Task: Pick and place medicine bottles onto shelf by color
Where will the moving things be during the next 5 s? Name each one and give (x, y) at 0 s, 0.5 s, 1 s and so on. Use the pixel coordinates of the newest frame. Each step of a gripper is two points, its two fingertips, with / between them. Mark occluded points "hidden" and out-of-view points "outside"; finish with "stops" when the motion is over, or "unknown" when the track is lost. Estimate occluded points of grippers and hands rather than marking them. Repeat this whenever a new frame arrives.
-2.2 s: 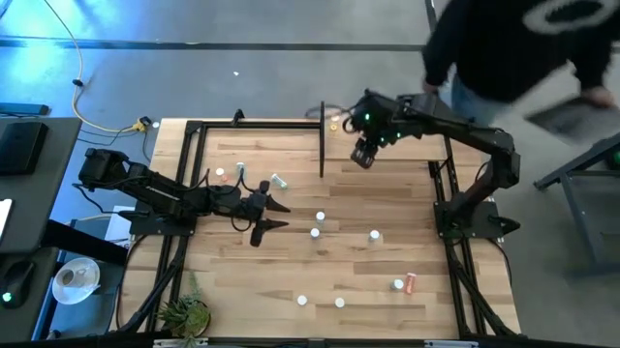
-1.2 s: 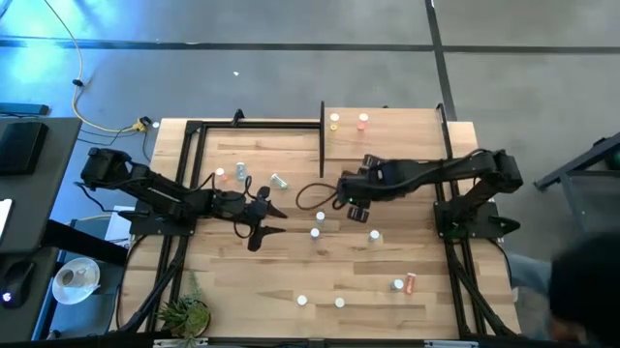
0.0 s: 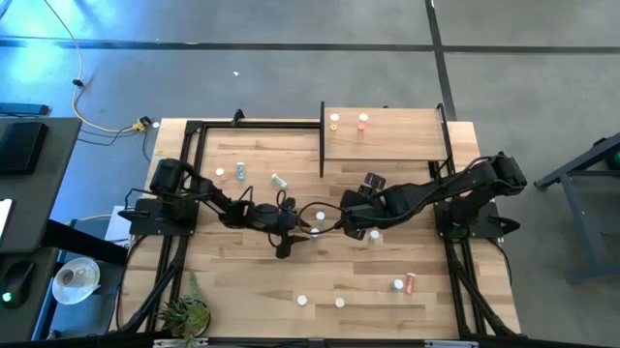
purple bottle with white cap: (315, 235) (315, 235) (315, 235) (317, 236) (321, 231) (319, 225) (316, 218) stops
robot's left gripper: (311, 228)/(310, 239) (317, 231)/(316, 242) (316, 234)/(316, 242) (318, 236)/(317, 242) (323, 231)/(322, 236) (320, 225)/(320, 230) (318, 218)/(318, 224) (319, 215)/(319, 220) (321, 213)/(320, 218) (321, 212)/(321, 218) (320, 206)/(321, 217)
robot's right gripper: (349, 206)/(354, 196) (349, 206)/(353, 196) (347, 207)/(351, 196) (344, 208)/(348, 198) (335, 214)/(338, 203) (325, 214)/(326, 200) (318, 219)/(317, 204) (314, 222)/(314, 208) (315, 220)/(315, 208) stops

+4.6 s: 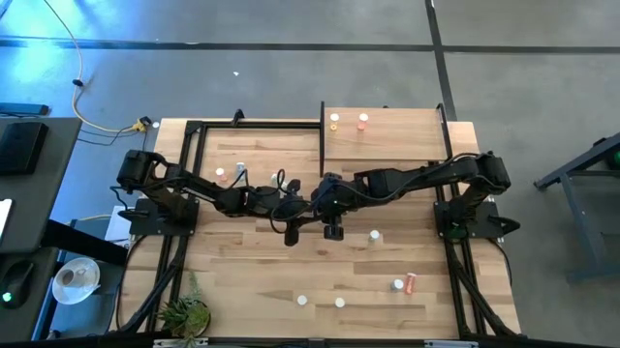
purple bottle with white cap: (316, 215) (318, 210) (337, 181) (364, 146) (389, 137) (413, 127) (429, 121) stops
robot's left gripper: (321, 212)/(321, 218) (321, 204)/(321, 217) (318, 201)/(318, 214) (312, 199)/(313, 213) stops
robot's right gripper: (315, 217)/(316, 210) (317, 216)/(317, 209) (331, 185)/(333, 177) (360, 135)/(365, 128) (388, 118)/(394, 113) (413, 122)/(420, 119) (424, 118)/(431, 118) stops

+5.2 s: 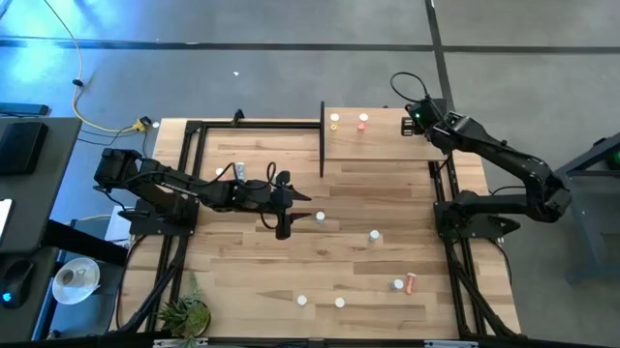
robot's left gripper: (311, 201)/(312, 214) (311, 201)/(311, 214) (304, 205)/(304, 218) (299, 213)/(299, 226) (297, 213)/(297, 226) (305, 211)/(306, 223) (316, 216)/(317, 227) (319, 214)/(320, 225) (319, 213)/(321, 222) (320, 215)/(321, 220) (324, 220)/(324, 226)
robot's right gripper: (422, 121)/(433, 121) (423, 119)/(434, 119) (397, 144)/(406, 140) (385, 170)/(392, 164) (359, 187)/(365, 178) (356, 195)/(361, 187) stops

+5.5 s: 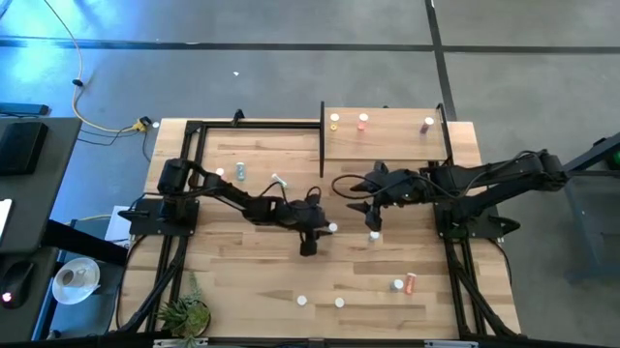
green bottle with white cap: (332, 229) (344, 227) (353, 217) (354, 214) (354, 213) (354, 213) (355, 211) (358, 208) (364, 196) (378, 166) (395, 133)
robot's left gripper: (333, 227)/(332, 233) (344, 224)/(344, 230) (352, 216)/(352, 223) (353, 212)/(354, 219) (354, 212)/(355, 218) (354, 212)/(355, 218) (354, 212)/(355, 219) (351, 209)/(353, 223) (344, 202)/(346, 216) (333, 201)/(335, 214) (323, 199)/(325, 212)
robot's right gripper: (347, 205)/(350, 191) (346, 218)/(347, 204) (349, 223)/(349, 209) (352, 222)/(352, 207) (352, 220)/(353, 206) (353, 216)/(353, 209) (353, 216)/(353, 210) (353, 215)/(353, 208) (359, 201)/(360, 194) (371, 165)/(374, 159) (388, 126)/(393, 122)

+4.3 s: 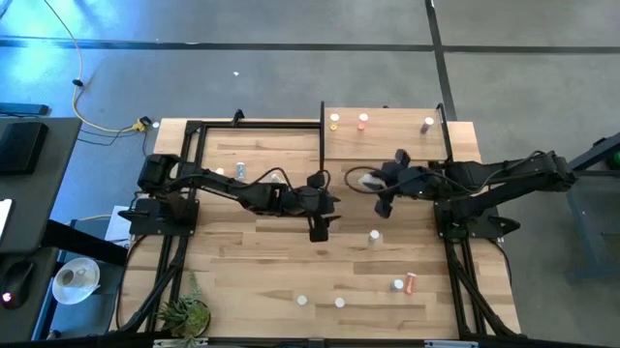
green bottle with white cap: (371, 182) (389, 142) (404, 118) (401, 120) (398, 122) stops
robot's left gripper: (340, 201)/(340, 215) (328, 200)/(329, 213) (320, 197)/(321, 210) (320, 197)/(321, 210) (320, 197)/(321, 210) (320, 197)/(321, 210) (319, 197)/(321, 211) (319, 198)/(320, 211) (309, 193)/(311, 206) (295, 199)/(296, 212) (290, 238)/(288, 251)
robot's right gripper: (365, 182)/(367, 175) (380, 140)/(385, 135) (398, 115)/(404, 112) (395, 120)/(401, 118) (393, 125)/(399, 123) (392, 126)/(398, 124) (391, 126)/(400, 123) (394, 123)/(404, 120) (392, 135)/(401, 130) (374, 166)/(380, 158) (358, 181)/(364, 172)

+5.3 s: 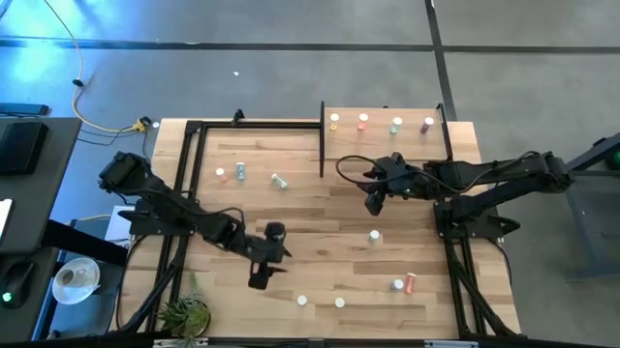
robot's left gripper: (291, 257)/(287, 271) (296, 275)/(291, 289) (303, 280)/(298, 294) (304, 287)/(299, 301) (305, 291)/(299, 304) (305, 291)/(300, 304) (326, 285)/(319, 299) (336, 292)/(330, 305) (339, 295)/(333, 309) stops

